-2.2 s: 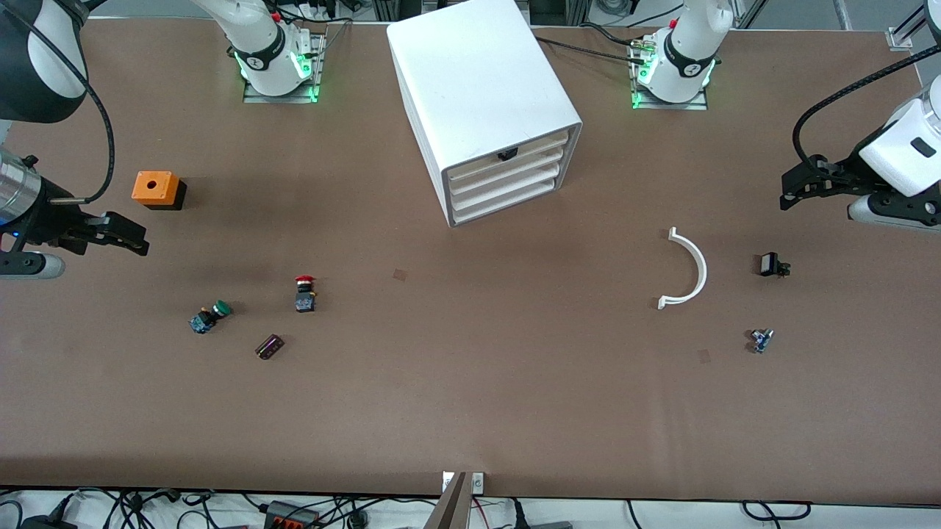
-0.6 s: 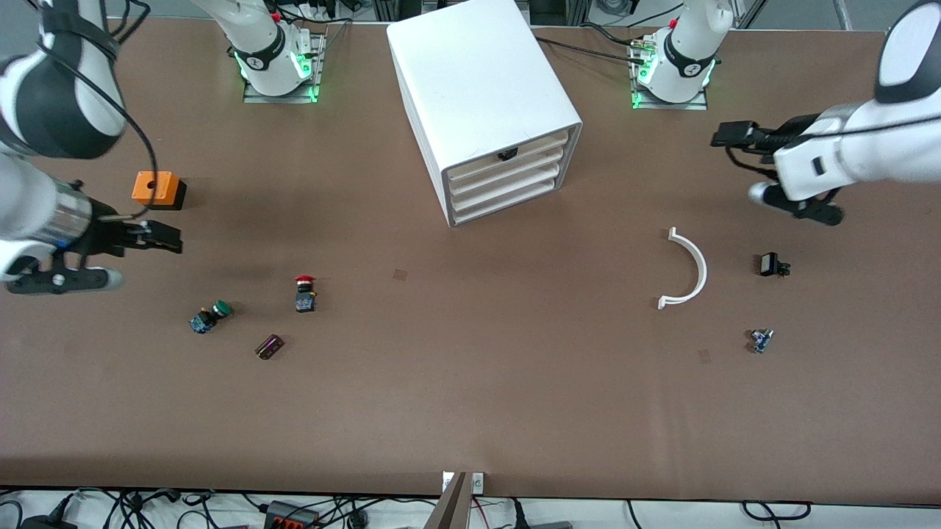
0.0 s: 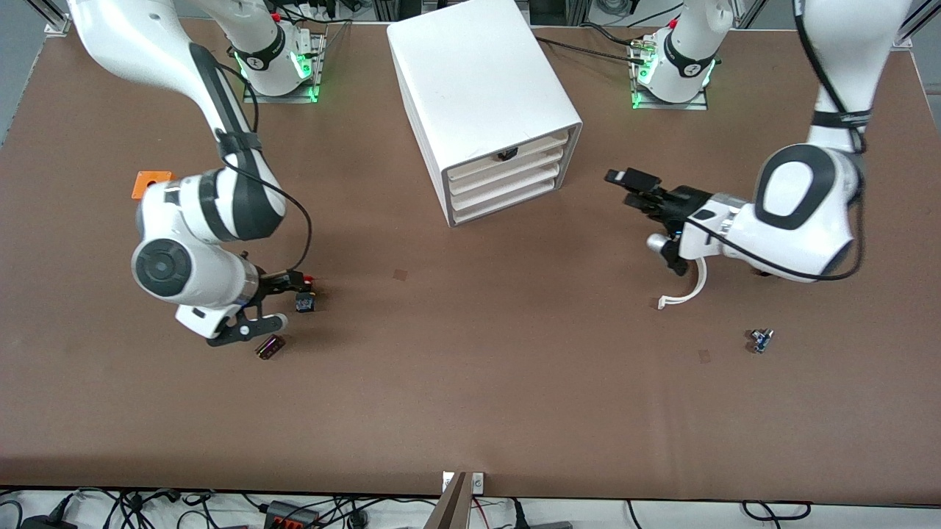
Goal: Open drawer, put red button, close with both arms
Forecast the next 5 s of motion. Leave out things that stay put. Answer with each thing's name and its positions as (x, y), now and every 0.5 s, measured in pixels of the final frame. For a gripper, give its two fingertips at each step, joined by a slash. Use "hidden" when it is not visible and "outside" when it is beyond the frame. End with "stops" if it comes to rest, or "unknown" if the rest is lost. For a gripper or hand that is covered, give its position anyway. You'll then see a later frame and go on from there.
red push button: (304, 294) (304, 294) (304, 294) (304, 294) (304, 294) (302, 299) (314, 309) (372, 289) (454, 240) hidden hidden
white drawer: (494, 132) (494, 132) (494, 132) (494, 132) (495, 134) (501, 150) (516, 184) (522, 198) stops
robot's left gripper: (606, 175)/(623, 197) (559, 169)/(566, 194) (542, 165)/(544, 180) (533, 156)/(534, 167) (532, 156)/(532, 159) (537, 171)/(537, 174) (566, 213)/(566, 216) (581, 217)/(583, 234) (626, 225)/(641, 242) (654, 233)/(686, 243) (684, 263)/(729, 275)
robot's right gripper: (251, 297)/(294, 287) (277, 297)/(317, 290) (286, 294)/(324, 289) (286, 296)/(320, 291) (290, 297)/(315, 294) (294, 301)/(311, 299) (294, 321)/(313, 317) (357, 310)/(376, 302) (447, 254)/(467, 247) (488, 217)/(508, 212) (506, 213)/(524, 208)

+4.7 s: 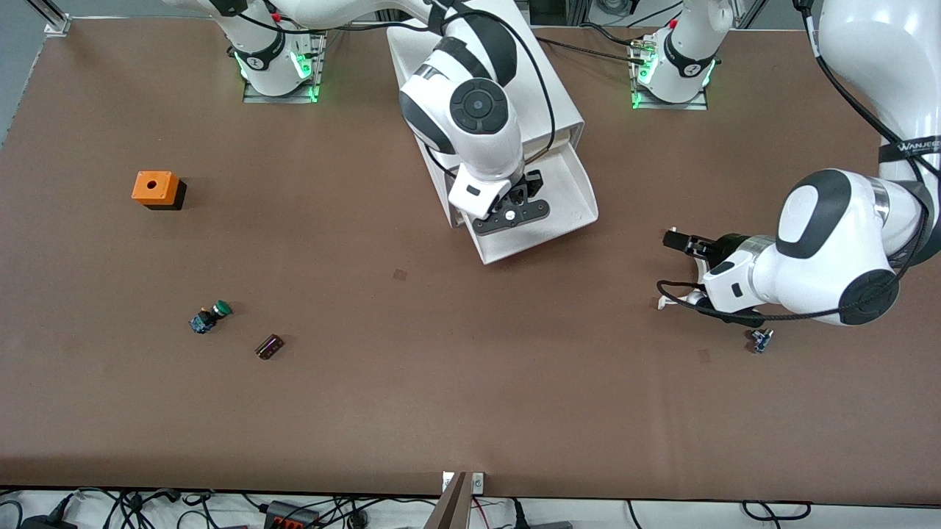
white drawer: (522, 198) (522, 198) (522, 198) (522, 198) (522, 198) (522, 198) (516, 184) (508, 165) (500, 146) (495, 135) (494, 132)
robot's left gripper: (668, 238)/(708, 251) (684, 277)/(729, 288) (681, 279)/(726, 288) (679, 283)/(724, 288) (621, 302)/(664, 294) (560, 282)/(598, 268) (533, 254)/(571, 241) (516, 228)/(554, 215) (500, 202)/(537, 189) (496, 188)/(533, 176) (497, 193)/(535, 180)
robot's right gripper: (498, 209)/(517, 203) (506, 219)/(525, 215) (509, 216)/(529, 211) (496, 229)/(542, 221) (378, 287)/(429, 288) (204, 319)/(256, 321) (133, 299)/(185, 306) (59, 253)/(115, 258) (51, 231)/(109, 234) (69, 218)/(125, 221) (78, 190)/(133, 191)

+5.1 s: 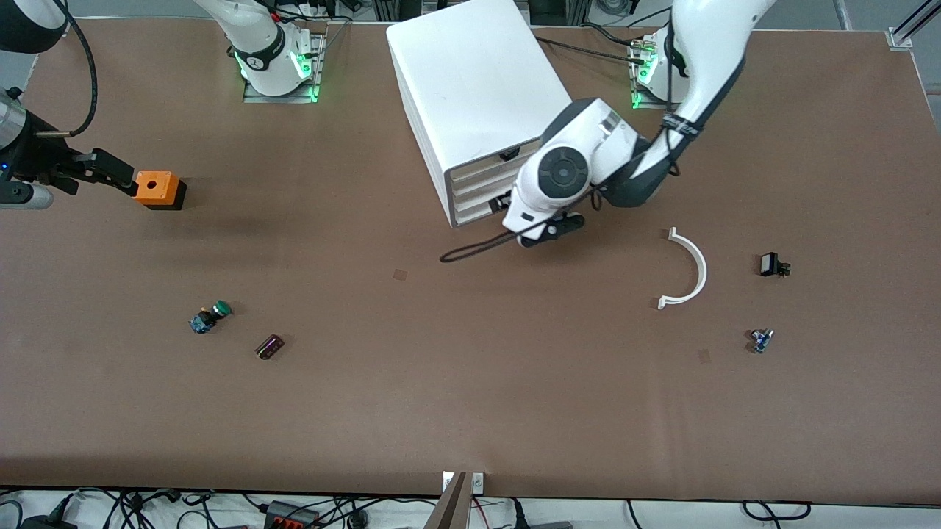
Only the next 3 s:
robot's left gripper: (502, 202)/(540, 188) (589, 242)/(634, 231) (670, 261)/(720, 263) (746, 225)/(807, 240) (777, 187)/(838, 198) (783, 193)/(842, 203) (781, 194)/(841, 204)

